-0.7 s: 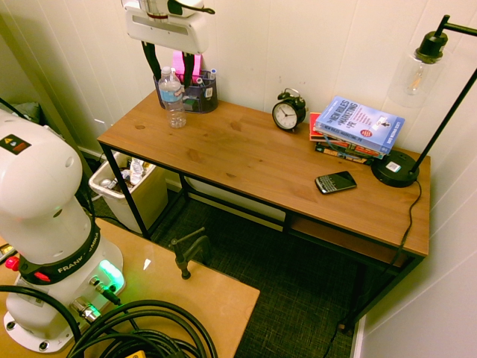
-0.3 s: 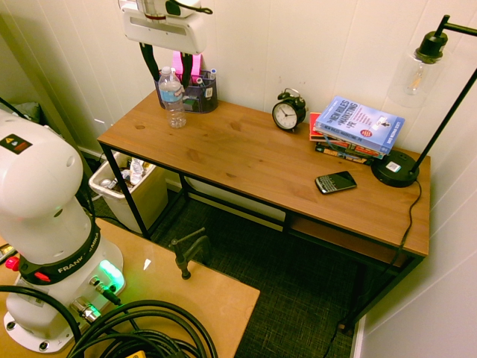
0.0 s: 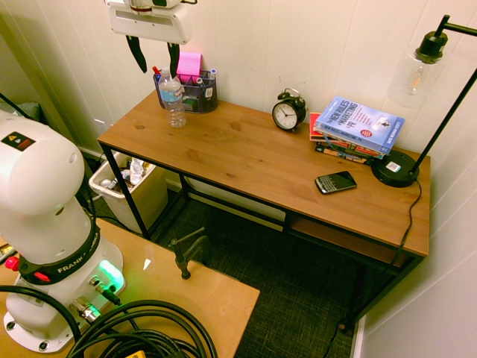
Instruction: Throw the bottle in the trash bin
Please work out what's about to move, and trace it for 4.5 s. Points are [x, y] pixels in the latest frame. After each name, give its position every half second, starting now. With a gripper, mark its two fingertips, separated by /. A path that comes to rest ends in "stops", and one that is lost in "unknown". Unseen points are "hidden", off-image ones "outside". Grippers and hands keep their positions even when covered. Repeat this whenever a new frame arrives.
clear plastic water bottle: [172, 99] [172, 99] [172, 99] [172, 99] [172, 97] [139, 83] [104, 89] [88, 103] [94, 128] [114, 168]
robot gripper: [145, 72]/[173, 78] [150, 76]/[176, 80] [155, 80]/[179, 83] [159, 81]/[177, 84] [161, 80]/[174, 82] [125, 66]/[138, 68] [88, 69]/[101, 70] [75, 82]/[87, 84] [74, 86]/[89, 89] [76, 86]/[98, 89]

